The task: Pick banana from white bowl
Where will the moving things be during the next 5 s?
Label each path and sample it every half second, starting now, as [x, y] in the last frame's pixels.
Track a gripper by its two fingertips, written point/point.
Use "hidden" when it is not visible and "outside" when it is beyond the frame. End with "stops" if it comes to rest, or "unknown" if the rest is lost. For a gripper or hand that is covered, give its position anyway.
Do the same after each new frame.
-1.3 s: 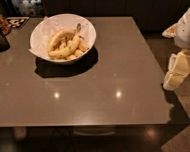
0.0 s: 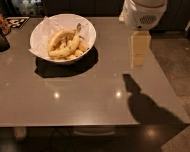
robot gripper with tan fingers: [137, 68]/[120, 19] [129, 63]/[110, 16] [117, 58]/[98, 13] [105, 54]/[85, 13] [95, 51]/[74, 15] [89, 52]/[70, 21] [82, 51]/[67, 30] [78, 49]/[67, 34] [76, 49]/[66, 37] [77, 52]/[66, 39] [78, 55]/[66, 42]

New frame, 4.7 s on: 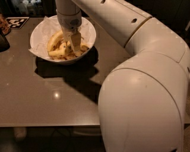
yellow banana: [69, 49] [69, 49] [69, 49] [69, 49] [69, 49] [70, 46] [69, 43] [68, 43] [72, 50] [73, 54] [75, 57]
robot gripper with tan fingers: [77, 53]/[66, 40] [78, 55]/[67, 43] [78, 56]/[67, 44] [77, 53]/[68, 44] [76, 50]/[69, 45] [76, 48]/[70, 42] [75, 45]/[69, 39] [76, 46]/[69, 39] [81, 52]/[74, 45] [83, 56]/[75, 47] [85, 60]/[77, 50]

